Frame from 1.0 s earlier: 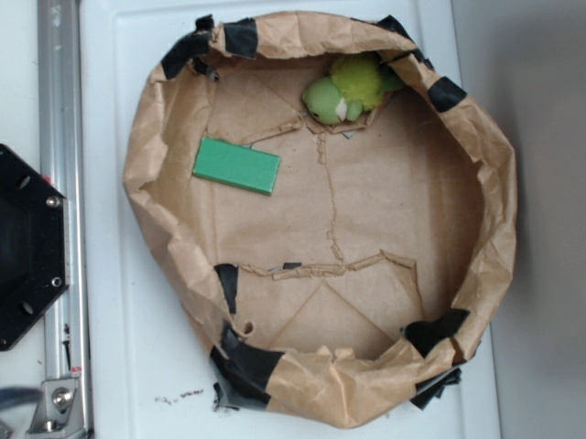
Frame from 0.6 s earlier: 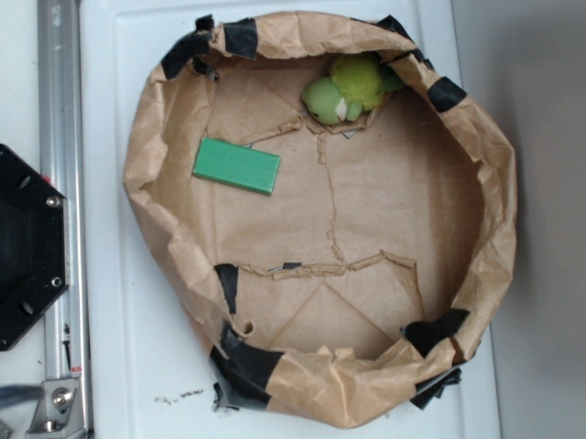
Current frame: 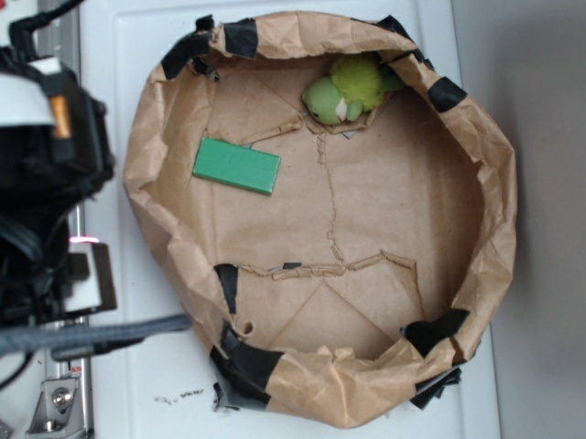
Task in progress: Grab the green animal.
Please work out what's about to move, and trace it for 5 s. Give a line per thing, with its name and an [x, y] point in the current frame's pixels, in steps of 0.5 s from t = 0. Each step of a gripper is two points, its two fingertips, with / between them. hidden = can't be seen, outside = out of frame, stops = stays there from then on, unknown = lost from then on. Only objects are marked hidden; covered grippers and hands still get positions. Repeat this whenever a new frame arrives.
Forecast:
green plush bird: [350, 89] [350, 89] [350, 89] hidden hidden hidden hidden hidden hidden [351, 107] [353, 166]
black robot gripper: [99, 270]/[92, 155] [127, 260]/[121, 149] [295, 216]/[293, 126] [330, 190]/[327, 102] [337, 185]/[333, 97] [342, 164]/[336, 80] [348, 143]/[339, 64] [342, 142]/[334, 63] [333, 137]/[330, 66] [355, 136]/[359, 84] [344, 197]/[359, 139]

